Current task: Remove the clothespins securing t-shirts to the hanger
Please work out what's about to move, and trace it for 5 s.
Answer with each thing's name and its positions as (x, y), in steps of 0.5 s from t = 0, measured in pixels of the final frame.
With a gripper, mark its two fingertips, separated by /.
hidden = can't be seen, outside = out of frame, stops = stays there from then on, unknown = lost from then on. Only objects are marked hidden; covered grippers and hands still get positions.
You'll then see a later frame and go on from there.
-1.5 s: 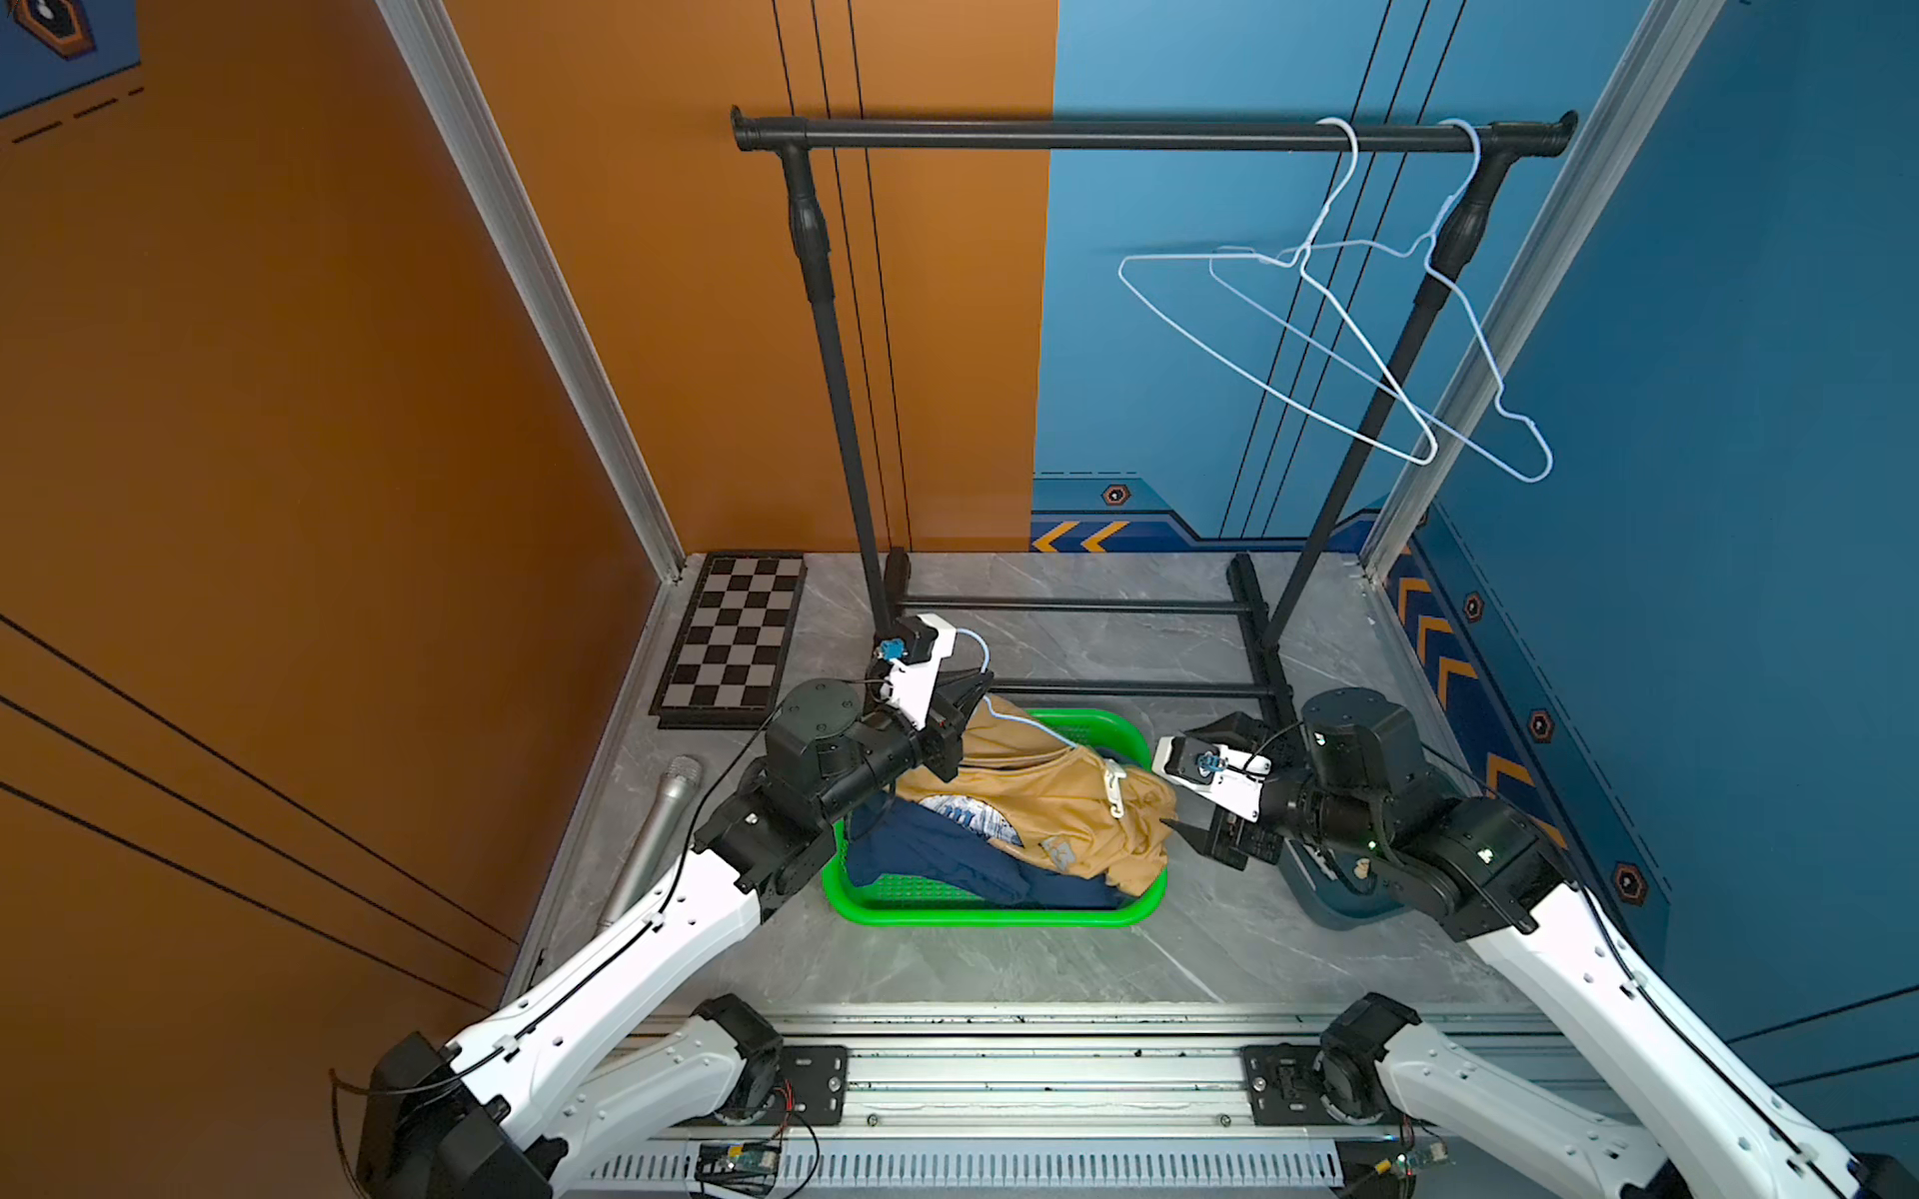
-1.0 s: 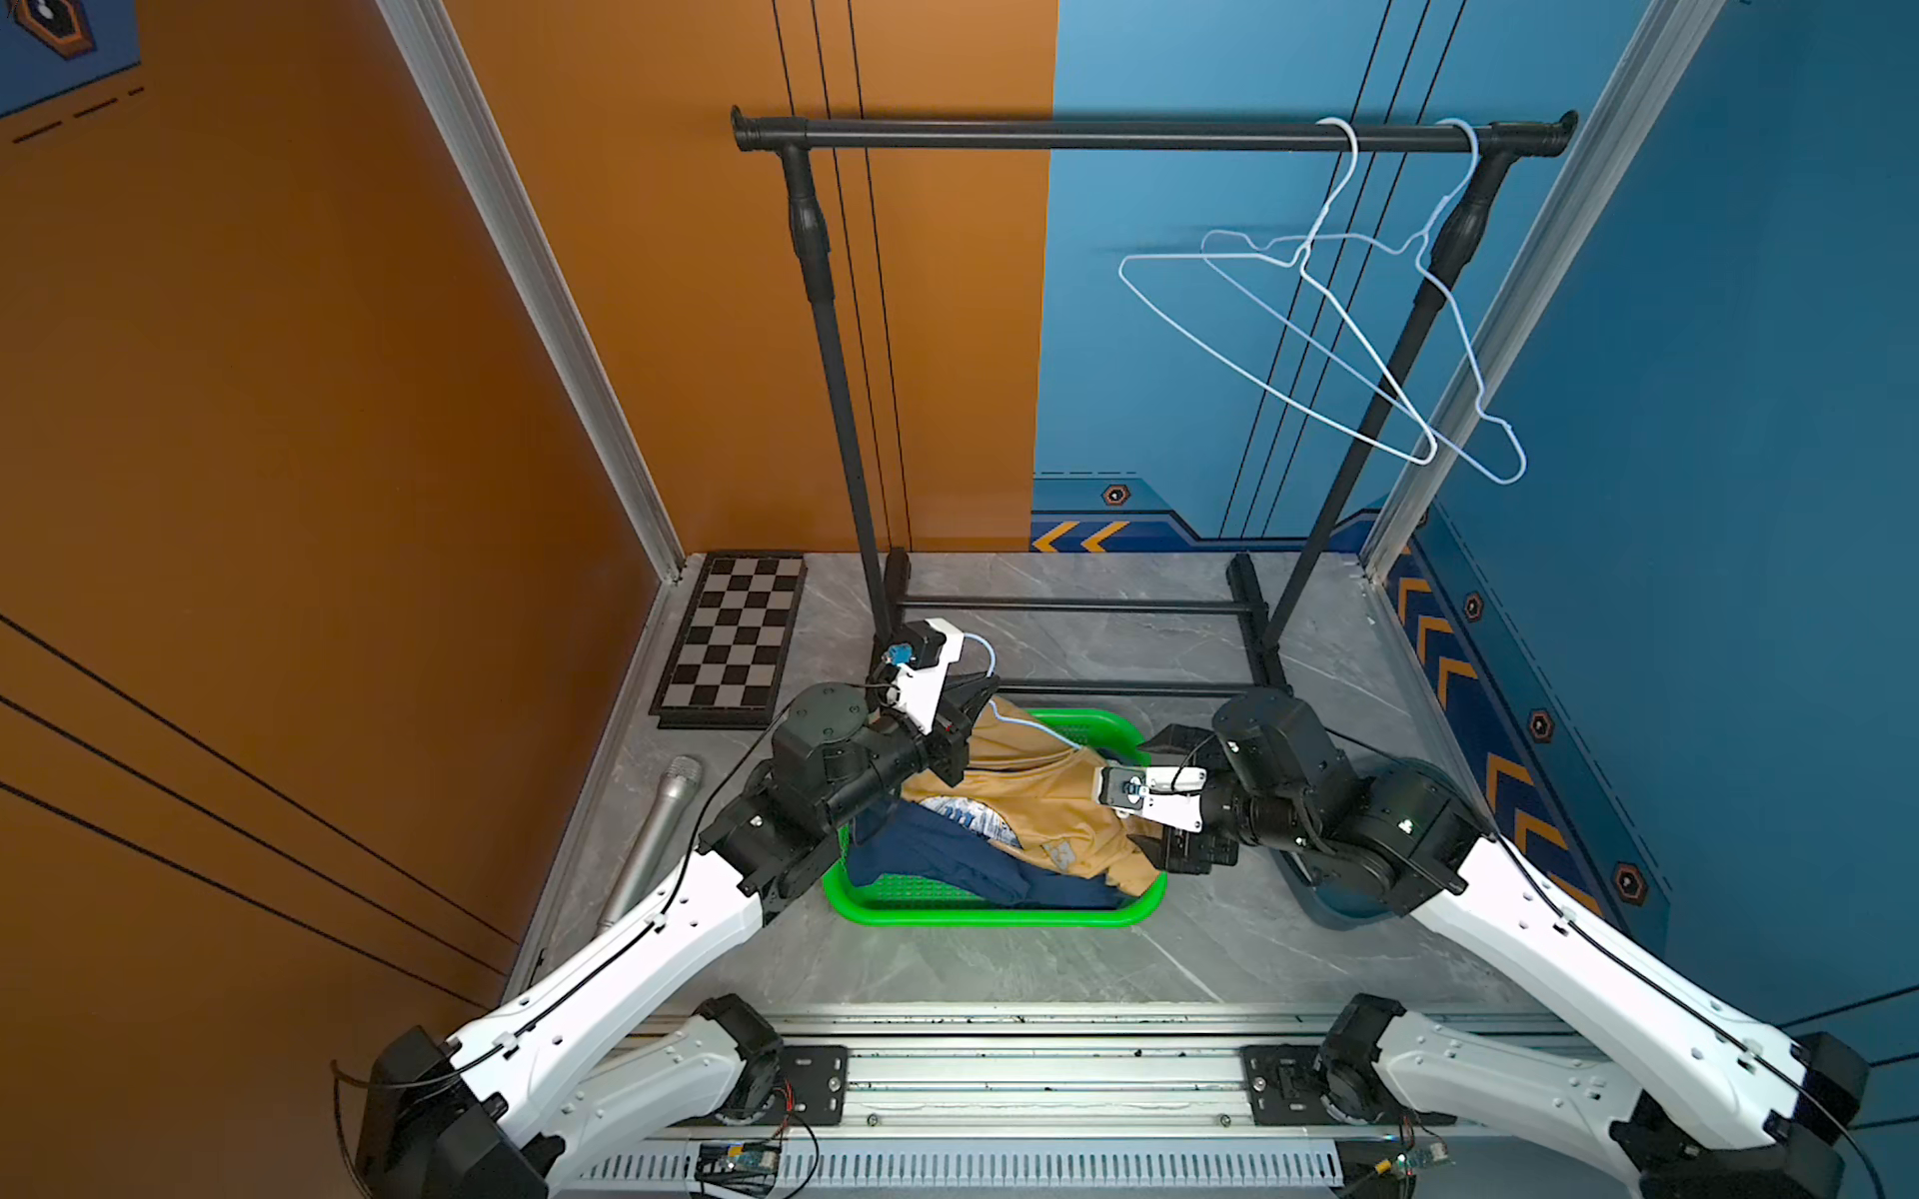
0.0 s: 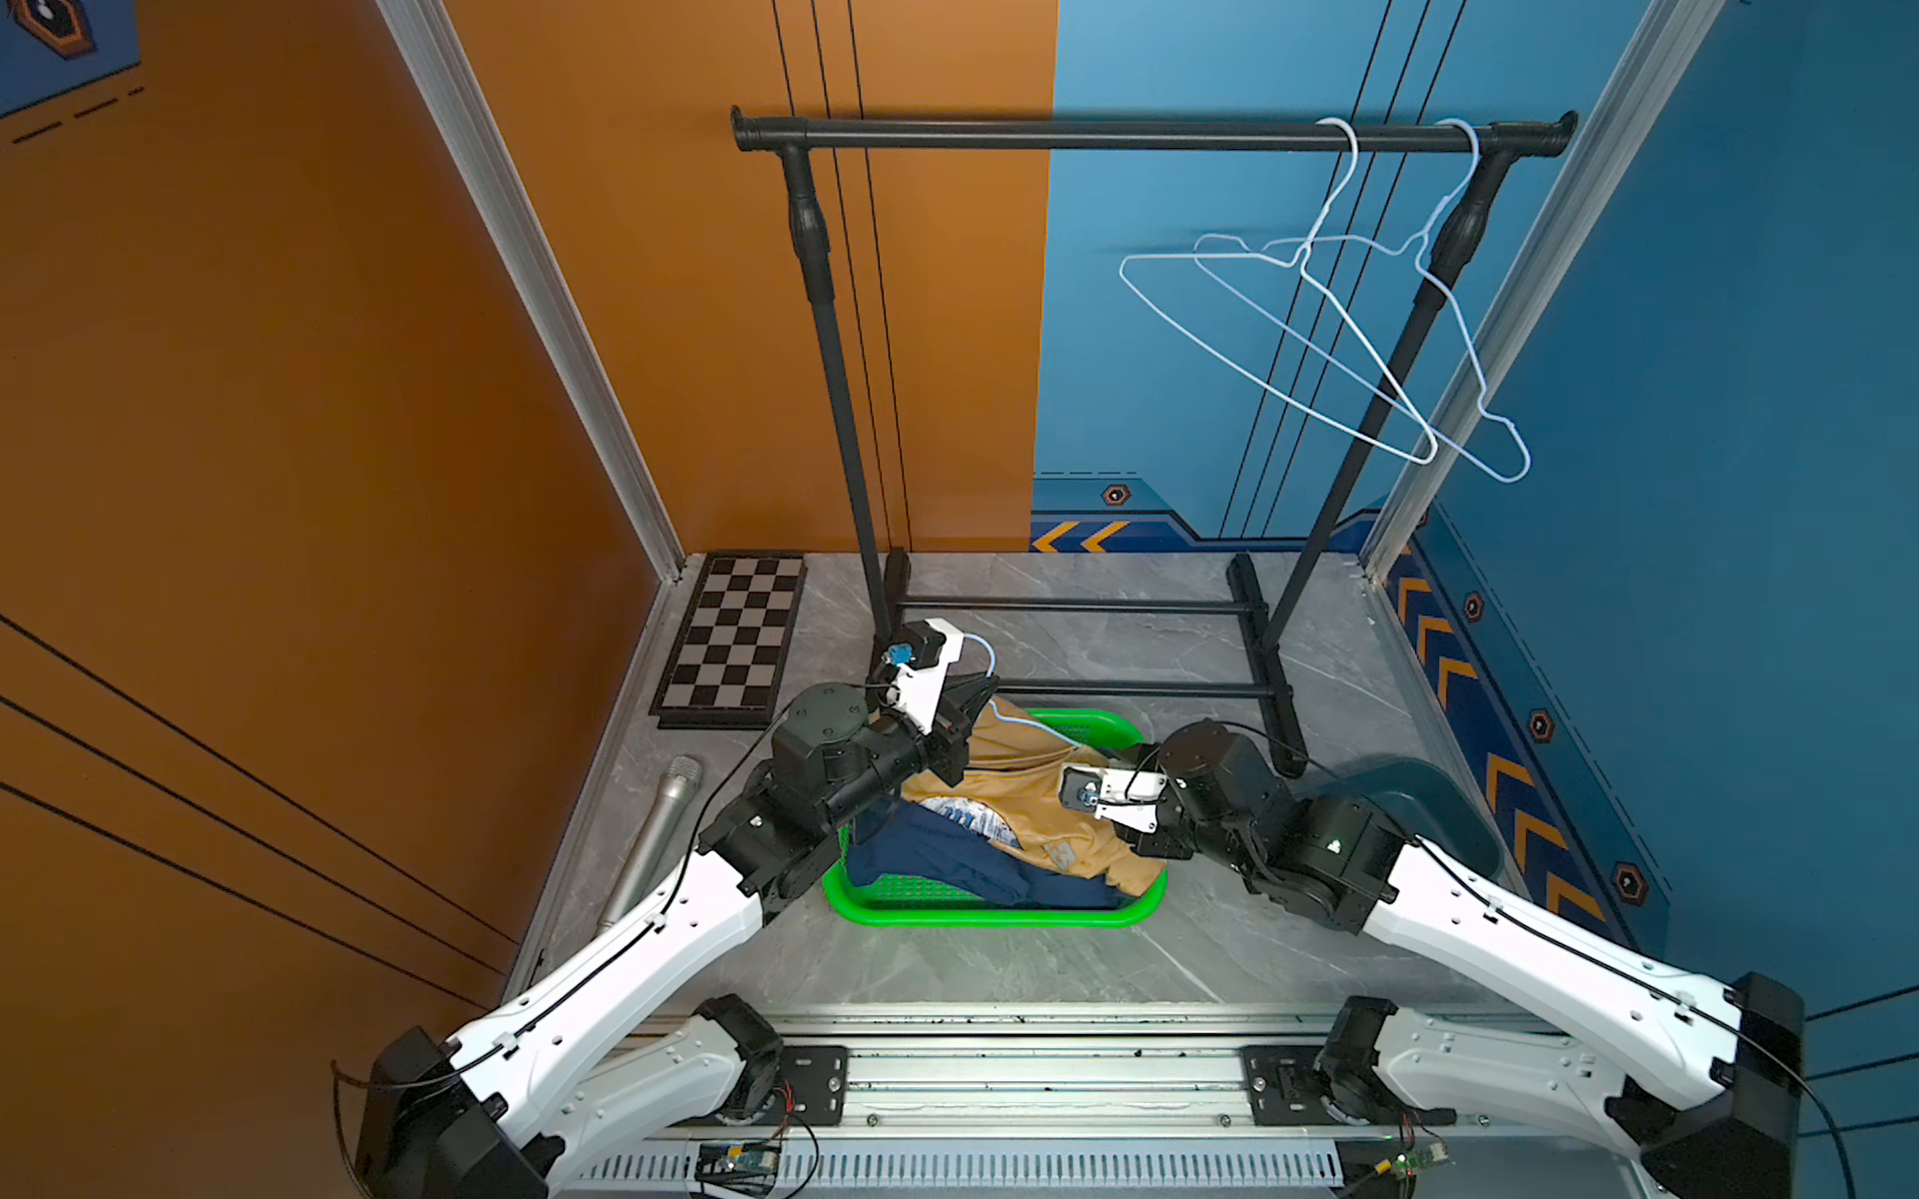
white clothespin: hidden hidden hidden (1109, 779) (1257, 724) hidden hidden hidden (1313, 839) stops
robot's right gripper: (1109, 795)/(1118, 753) (1110, 788)/(1115, 766) (1117, 789)/(1120, 772) (1150, 777)/(1155, 761) (1294, 742)/(1306, 731) (1353, 816)/(1367, 806) (1342, 852)/(1363, 839) (1330, 861)/(1375, 831) (1342, 820)/(1403, 787) (1342, 735)/(1420, 718) (1241, 708)/(1306, 677)

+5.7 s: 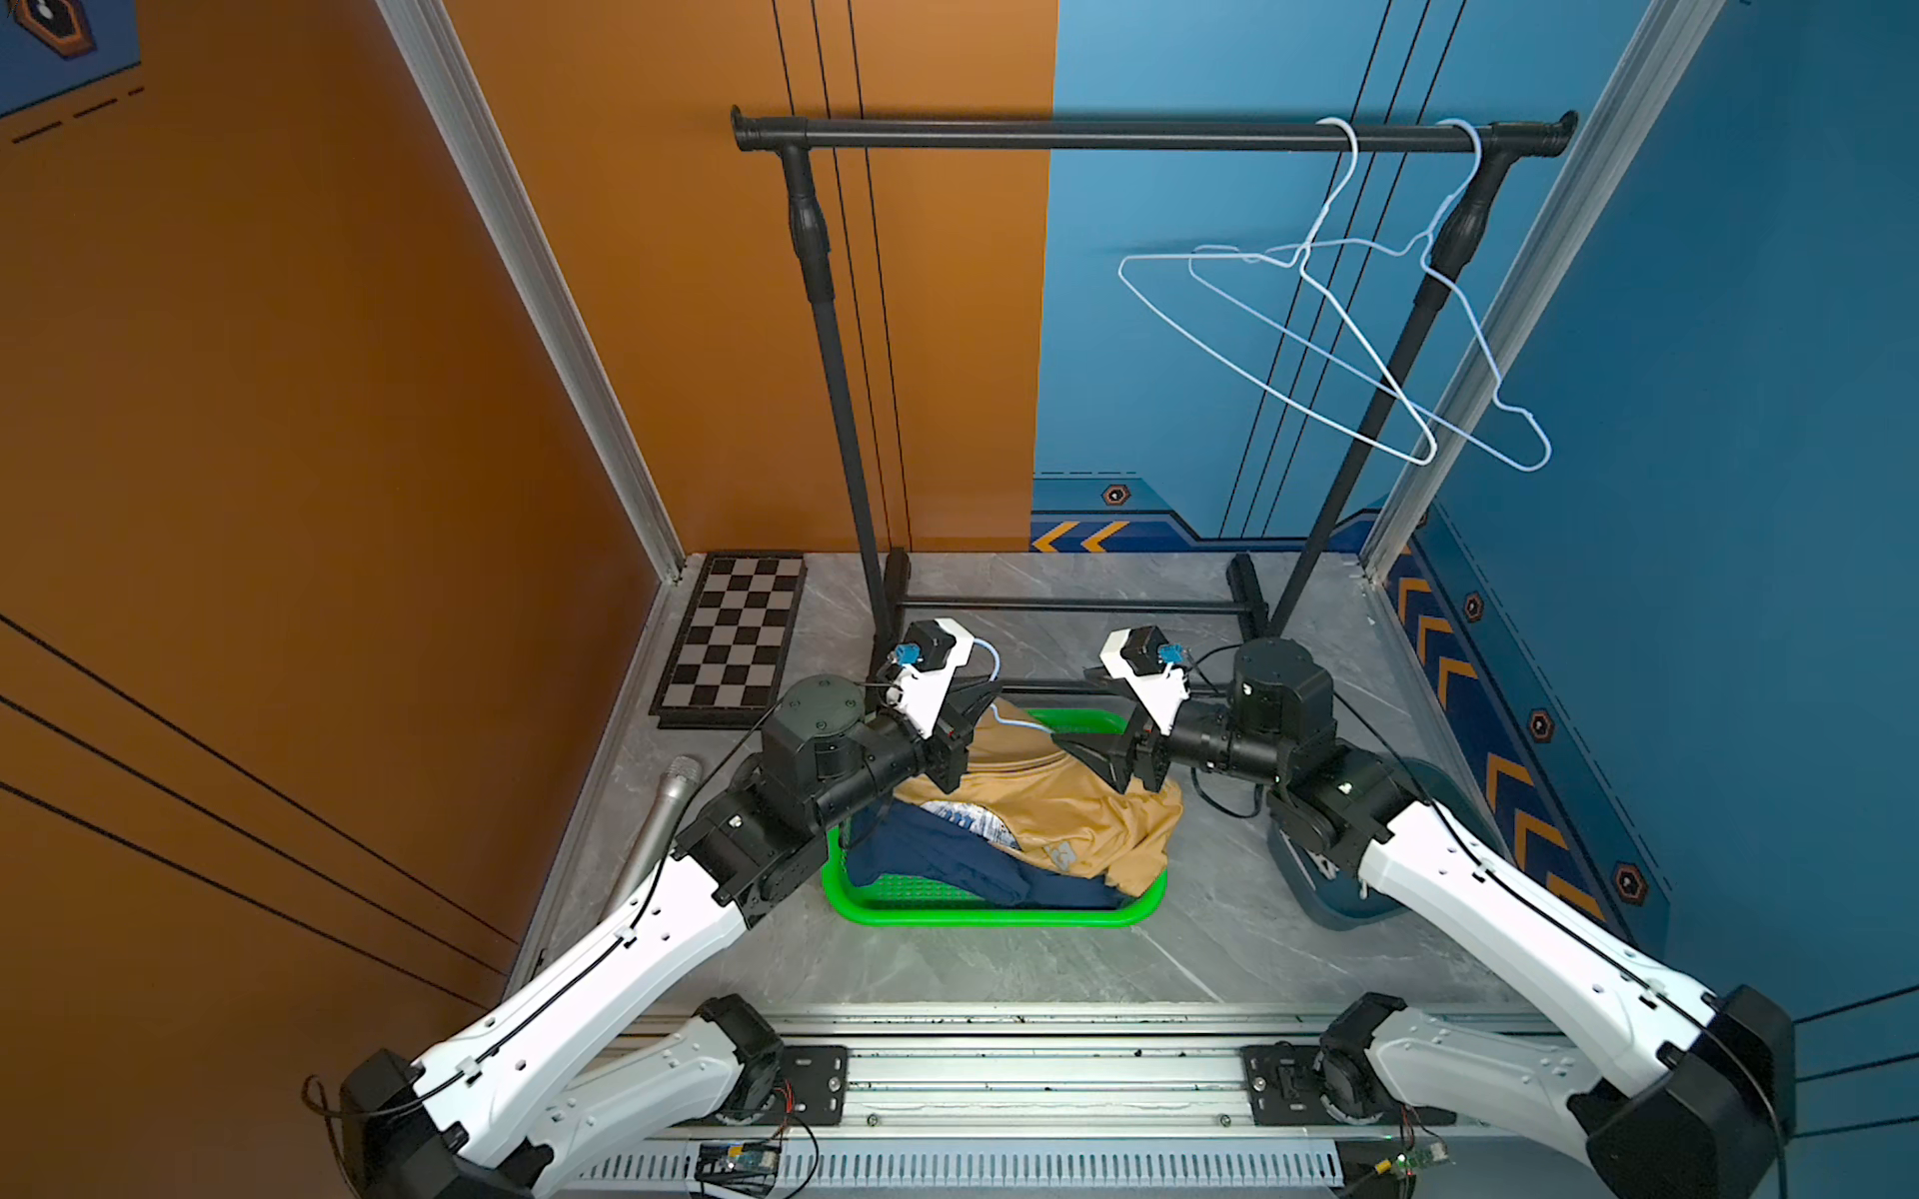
tan t-shirt: (1037, 797) (1036, 797) (1035, 797) (1033, 793) (1032, 788) (1015, 785) (1028, 771) (1046, 756) stops
white wire hanger: (1011, 740) (1009, 740) (1008, 740) (1009, 741) (1010, 743) (1002, 761) (1023, 790) (1042, 798) stops
mint green clothespin: hidden hidden hidden hidden (875, 734) (888, 727) (931, 739) (951, 749) (948, 749) hidden hidden
robot's left gripper: (995, 681)/(998, 684) (994, 681)/(997, 684) (991, 679)/(995, 682) (992, 680)/(998, 685) (932, 674)/(972, 709) (867, 684)/(920, 739) (860, 722)/(906, 796) (895, 759)/(919, 838) (907, 745)/(919, 822) (934, 720)/(940, 790) (955, 749)/(954, 781)
robot's right gripper: (1055, 735)/(1085, 677) (988, 718)/(1001, 671) (975, 730)/(981, 696) (963, 726)/(964, 721) (975, 727)/(975, 725) (997, 747)/(997, 744) (1029, 787)/(1028, 784) (1036, 797)/(1034, 795) stops

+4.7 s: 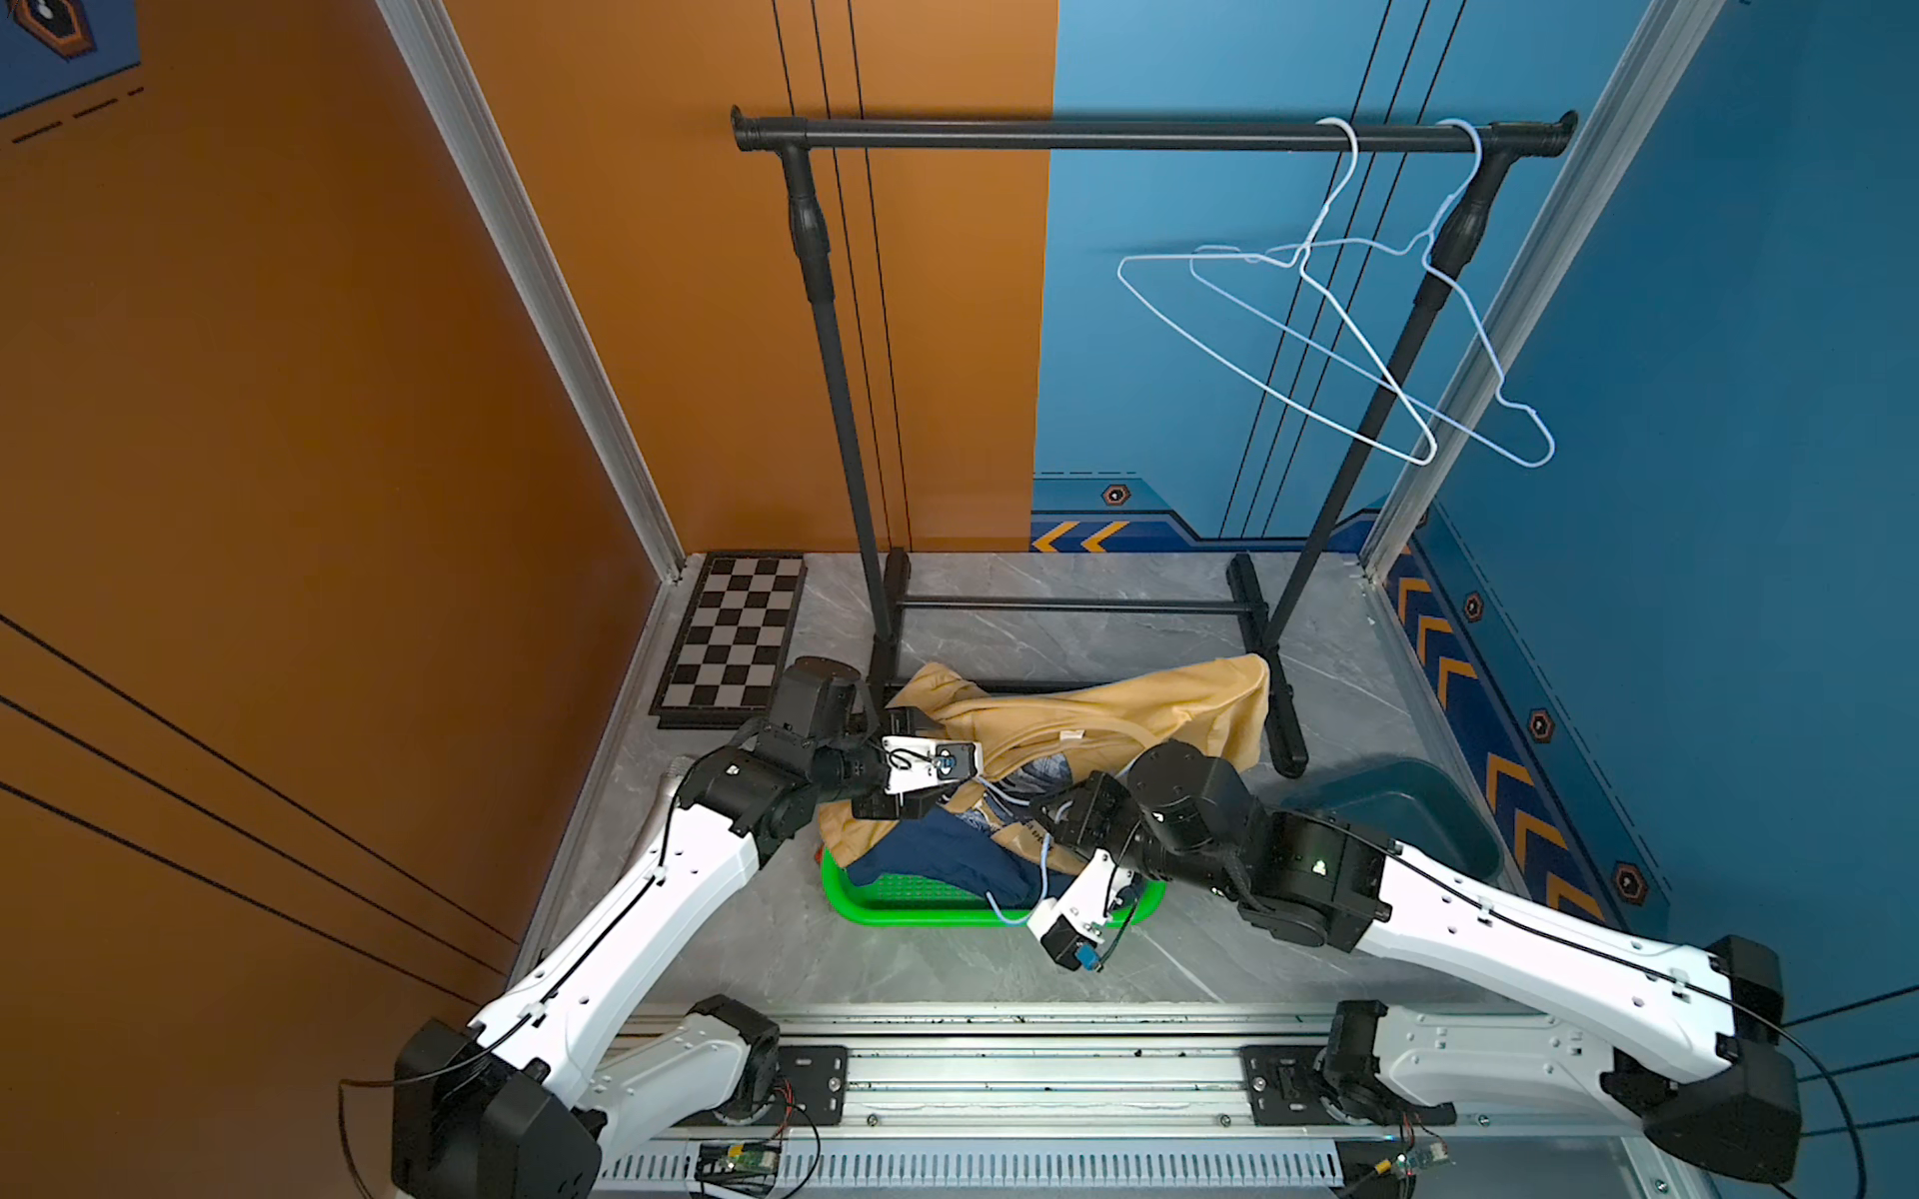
tan t-shirt: (1050, 749) (1050, 749) (1060, 748) (1076, 746) (1058, 754) (1020, 746) (1007, 761) (1015, 779) stops
white wire hanger: (1043, 794) (1043, 794) (1052, 788) (1064, 779) (1046, 734) (1001, 683) (990, 681) (1006, 717) (1016, 738) (1037, 732) (1035, 746)
mint green clothespin: hidden hidden hidden hidden hidden hidden (910, 740) (922, 745) (936, 743) hidden (936, 704)
robot's left gripper: (942, 729)/(945, 787) (955, 751)/(955, 773) (953, 749)/(953, 767) (941, 739)/(943, 756) (922, 706)/(927, 724) (903, 715)/(911, 733) (903, 735)/(911, 753) (915, 740)/(922, 757) (927, 739)/(935, 756) (943, 717)/(952, 732) (946, 696)/(960, 709)
robot's right gripper: (1034, 808)/(1032, 806) (1033, 808)/(1031, 807) (1035, 805)/(1034, 804) (1055, 781)/(1053, 779) (1032, 695)/(1032, 692) (975, 637)/(976, 634) (976, 649)/(977, 646) (997, 721)/(998, 719) (1005, 712)/(1006, 711) (1038, 708)/(1057, 700) (1045, 735)/(1082, 690)

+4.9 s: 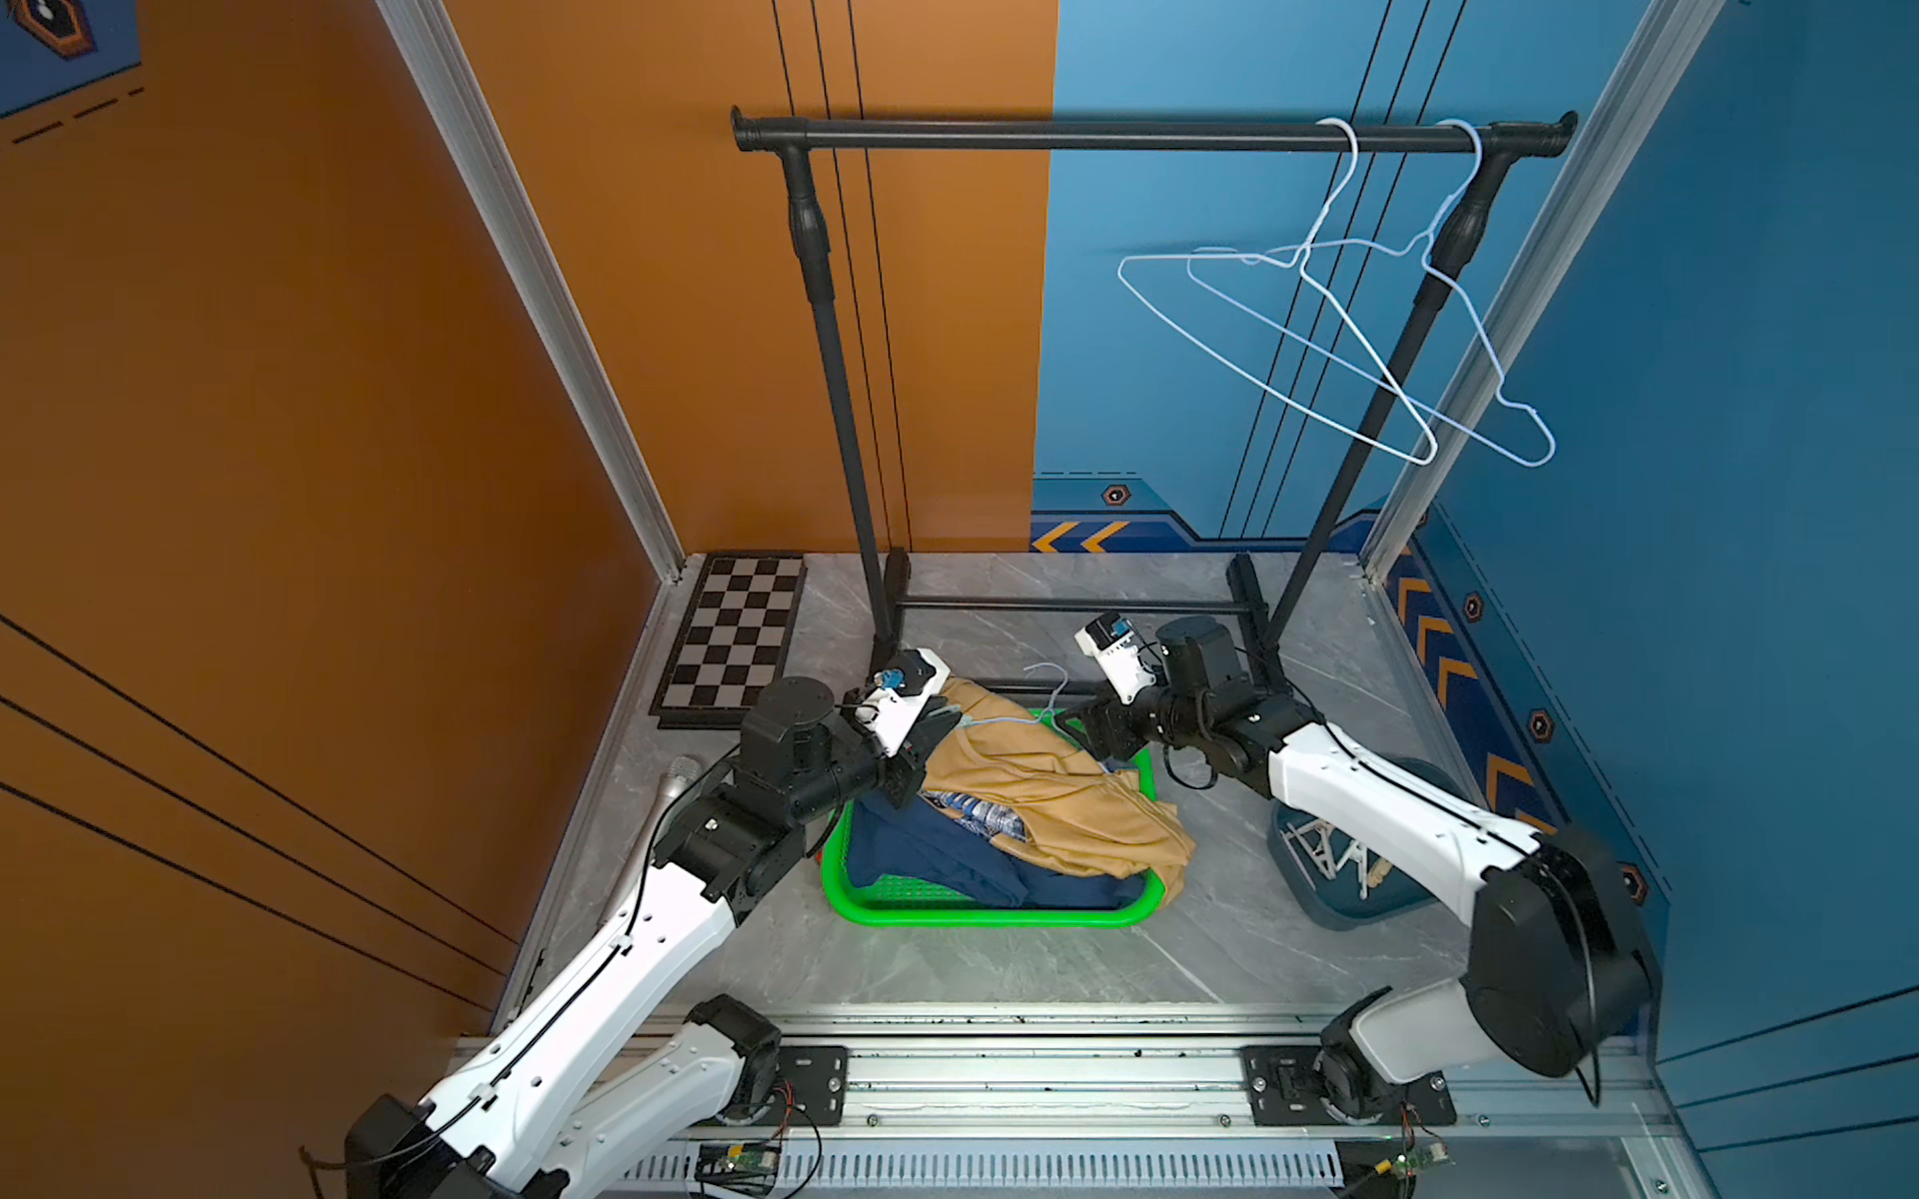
robot's left gripper: (946, 703)/(958, 716) (949, 685)/(967, 696) (953, 692)/(970, 701) (955, 692)/(971, 701) (944, 676)/(985, 695) (944, 648)/(990, 670) (1048, 680)/(1089, 710) (1189, 731)/(1226, 775) (1248, 774)/(1283, 828) (1247, 791)/(1281, 848) (1238, 758)/(1274, 817)
robot's right gripper: (1057, 721)/(1093, 692) (995, 766)/(1021, 700) (967, 729)/(983, 689) (957, 719)/(968, 690) (963, 714)/(968, 701) (1017, 710)/(1023, 697) (1196, 706)/(1205, 697) (1350, 767)/(1363, 764) (1348, 844)/(1359, 840) (1334, 871)/(1345, 867) (1329, 848)/(1368, 832)

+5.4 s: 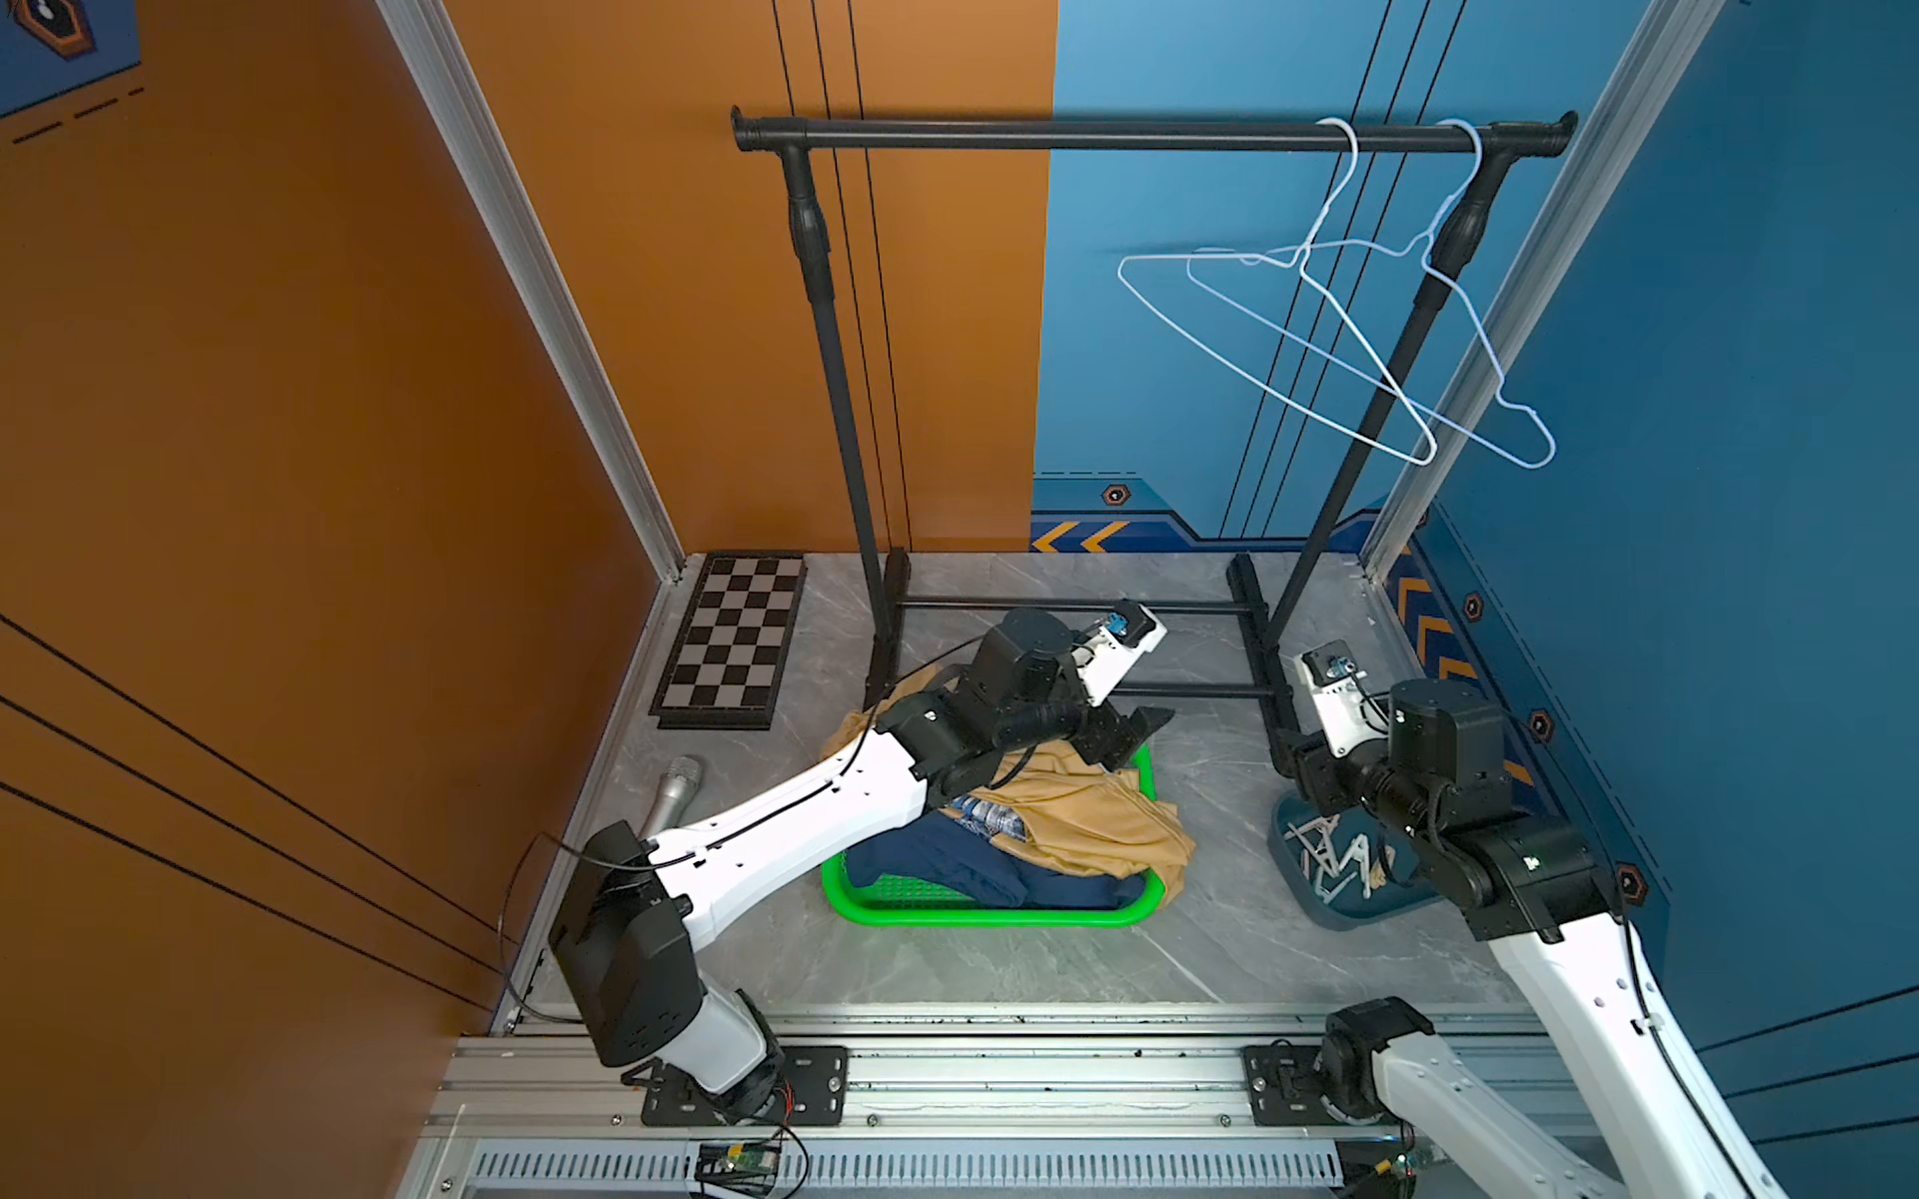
tan t-shirt: (1016, 782) (1016, 782) (1016, 782) (1016, 782) (1016, 782) (1028, 778) (1040, 773) (1055, 776) (1031, 770) (1015, 761) (1000, 771)
white wire hanger: (1035, 746) (1035, 746) (1035, 746) (1022, 743) (1004, 737) (1033, 709) (1061, 680) (1068, 683) (1083, 695) (1090, 692) (1064, 668)
robot's left gripper: (1122, 659)/(1168, 713) (942, 660)/(999, 699) (899, 698)/(957, 734) (880, 701)/(940, 734) (852, 705)/(915, 735) (827, 698)/(897, 738) (800, 703)/(868, 747) (856, 700)/(865, 707) (800, 681)/(802, 681) (773, 675)/(775, 676) (745, 675)/(746, 674)
robot's right gripper: (1277, 735)/(1331, 712) (1087, 730)/(1134, 718) (1035, 728)/(1071, 730) (1001, 704)/(1023, 709) (981, 696)/(983, 696) (994, 651)/(995, 651) (1060, 622)/(1061, 621) (1064, 628)/(1065, 627) (1099, 649)/(1100, 647) (1115, 679)/(1115, 677) (1148, 659)/(1148, 657)

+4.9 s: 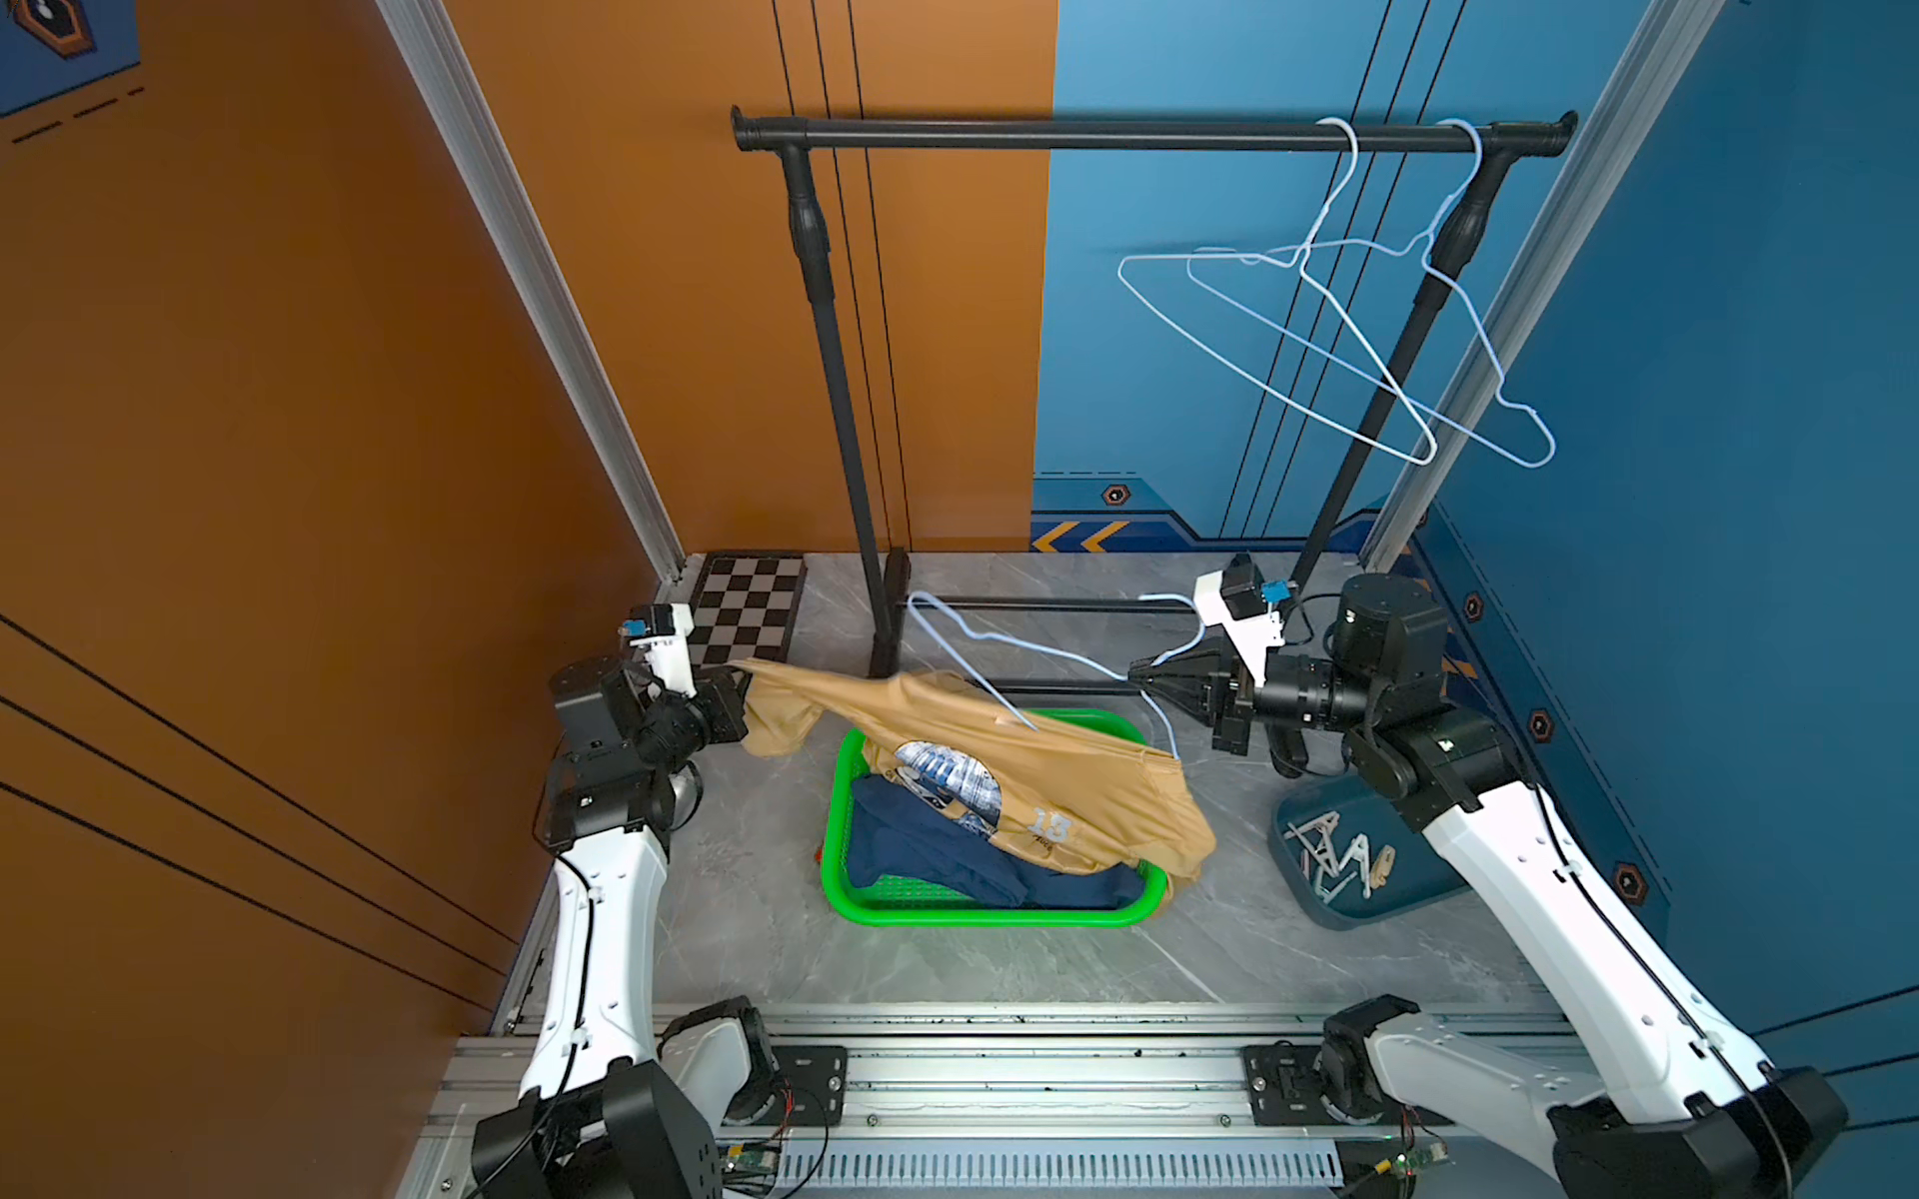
tan t-shirt: (998, 770) (1004, 773) (982, 764) (963, 769) (967, 798) (990, 820) stops
white wire hanger: (1073, 680) (1026, 617) (1069, 559) (1113, 530) (1137, 540) (1159, 546) (1199, 549) (1196, 561) (1193, 594) (1182, 659) (1175, 698)
robot's left gripper: (745, 667)/(746, 667) (799, 661)/(800, 661) (894, 661)/(896, 661) (689, 618)/(691, 618) (827, 600)/(828, 600) (1106, 702)/(1107, 703) (1136, 723)/(1137, 724) (1056, 787)/(1057, 787) (996, 733)/(1047, 774) (1000, 653)/(1047, 711) (1068, 600)/(1094, 670)
robot's right gripper: (1133, 673)/(1133, 671) (1094, 617)/(1095, 614) (1052, 524)/(1054, 523) (1175, 519)/(1178, 517) (1186, 528)/(1188, 527) (1211, 523)/(1213, 522) (1247, 525)/(1249, 524) (1244, 538)/(1246, 537) (1239, 561)/(1242, 560) (1211, 616)/(1213, 614) (1191, 660)/(1194, 659)

